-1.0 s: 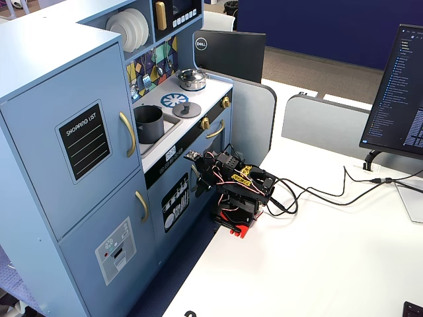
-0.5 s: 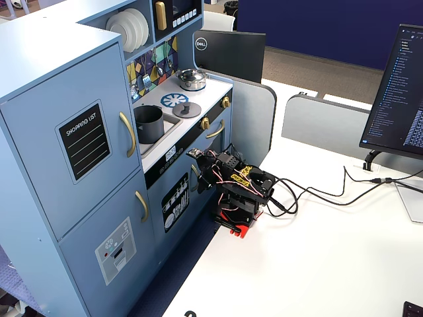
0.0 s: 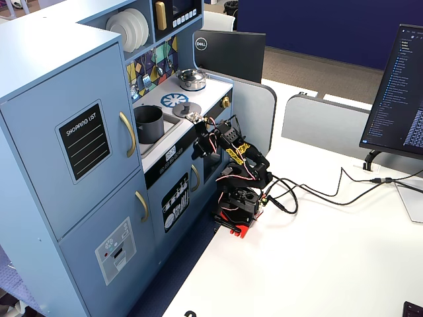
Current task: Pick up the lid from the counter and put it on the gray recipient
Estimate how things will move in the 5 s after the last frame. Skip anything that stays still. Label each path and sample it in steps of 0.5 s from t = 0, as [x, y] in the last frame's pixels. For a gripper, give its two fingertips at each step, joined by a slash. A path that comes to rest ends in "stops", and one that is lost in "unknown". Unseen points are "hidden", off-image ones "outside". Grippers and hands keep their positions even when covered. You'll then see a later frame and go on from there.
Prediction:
gray lid with knob: [186, 110] [186, 110] [186, 110] [186, 110] [186, 110] [186, 110] [183, 106] [170, 93] [154, 99] [150, 106] [147, 111]
black robot gripper: [192, 159]/[194, 158] [191, 118]/[194, 116] [186, 114]/[192, 112] [181, 111]/[190, 108] [178, 109]/[189, 104] [180, 108]/[186, 105] [177, 103]/[182, 101] [165, 91]/[169, 89] [148, 98]/[151, 95] [144, 105]/[147, 102] [140, 111]/[143, 107]

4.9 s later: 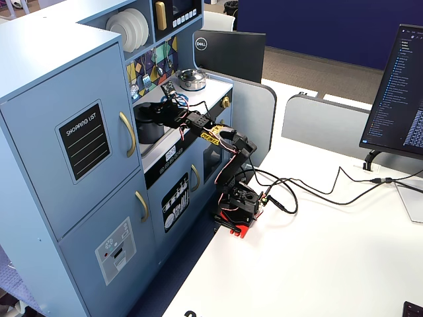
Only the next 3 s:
black robot gripper: [140, 110]/[143, 107] [139, 113]/[143, 107] [138, 116]/[144, 108] [153, 127]/[161, 118] [181, 161]/[187, 153] [195, 191]/[198, 188] [197, 196]/[199, 195]

